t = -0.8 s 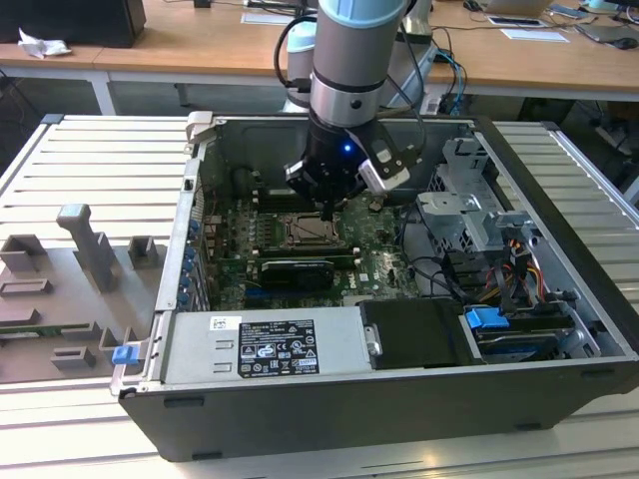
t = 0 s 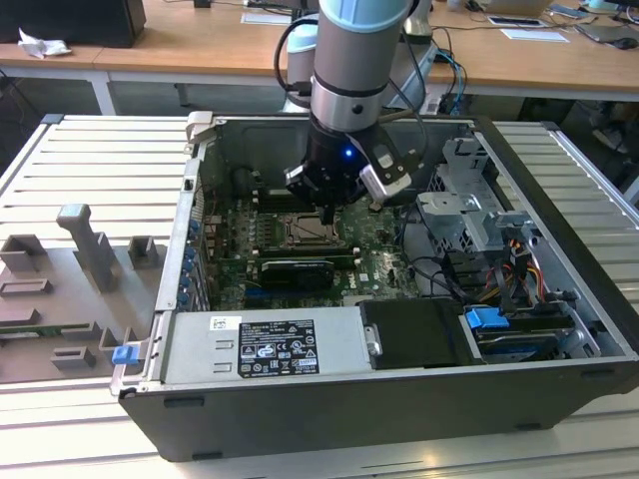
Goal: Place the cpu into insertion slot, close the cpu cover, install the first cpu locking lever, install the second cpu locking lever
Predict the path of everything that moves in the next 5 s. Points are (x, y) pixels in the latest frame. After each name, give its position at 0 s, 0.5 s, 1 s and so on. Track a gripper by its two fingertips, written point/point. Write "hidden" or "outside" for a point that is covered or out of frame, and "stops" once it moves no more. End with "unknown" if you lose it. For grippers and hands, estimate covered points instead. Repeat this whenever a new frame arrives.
metal cpu locking lever: (323, 233) (322, 234) (320, 235) (318, 237) (315, 239) (314, 239) (312, 241) stops
gripper: (328, 225)/(327, 225) (327, 229)/(326, 229) (321, 234)/(320, 234) (308, 236)/(308, 236) (303, 242)/(302, 242) (300, 240)/(300, 240) (297, 243)/(297, 243) (296, 247)/(295, 247) stops

